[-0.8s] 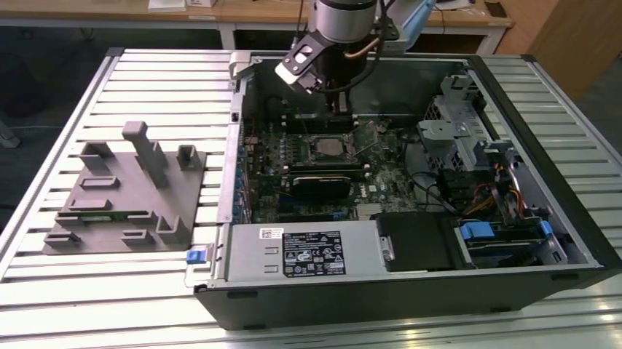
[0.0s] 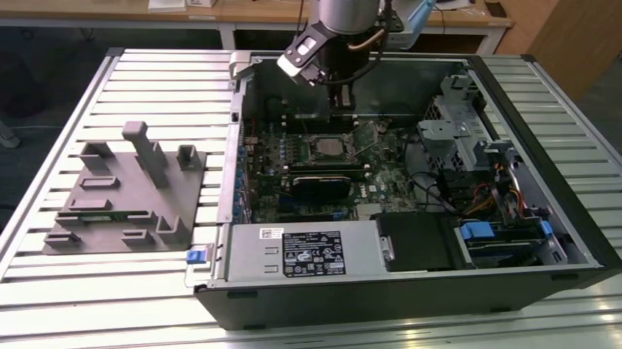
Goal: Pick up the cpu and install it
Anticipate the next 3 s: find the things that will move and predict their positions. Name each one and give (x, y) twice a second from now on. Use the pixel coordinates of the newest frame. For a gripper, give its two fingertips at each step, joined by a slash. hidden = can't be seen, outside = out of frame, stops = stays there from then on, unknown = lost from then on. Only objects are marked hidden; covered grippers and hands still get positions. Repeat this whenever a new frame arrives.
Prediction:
gripper: (334, 129)/(334, 129) (335, 129)/(335, 129) (336, 130)/(336, 130) (337, 131)/(337, 131) (342, 131)/(342, 131) (346, 131)/(346, 131) (347, 132)/(347, 131)

